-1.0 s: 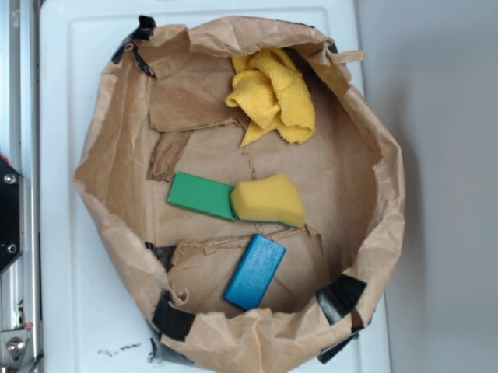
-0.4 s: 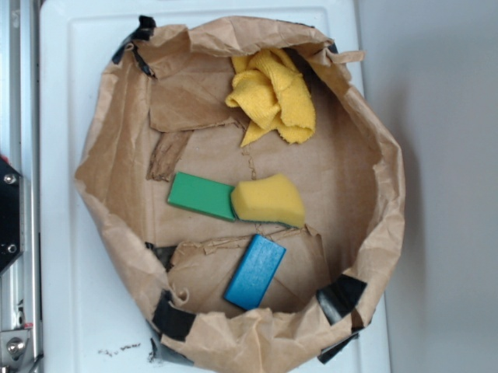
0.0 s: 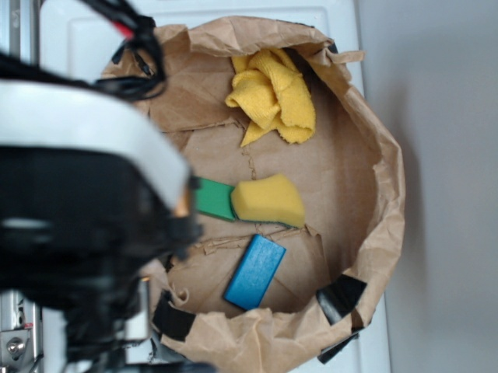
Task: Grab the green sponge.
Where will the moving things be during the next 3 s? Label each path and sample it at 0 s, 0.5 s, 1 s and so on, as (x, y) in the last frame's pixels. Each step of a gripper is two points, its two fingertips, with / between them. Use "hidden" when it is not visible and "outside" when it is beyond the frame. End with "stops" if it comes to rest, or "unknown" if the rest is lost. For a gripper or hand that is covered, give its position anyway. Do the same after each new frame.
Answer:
green block: (202, 197) hidden hidden hidden hidden (184, 190) (184, 190)
robot's right gripper: (115, 171)/(114, 290) (192, 176)/(194, 280) (215, 175)/(222, 271) (273, 163)/(307, 230) (265, 146)/(293, 208) (244, 148)/(263, 189) (243, 147)/(260, 186)

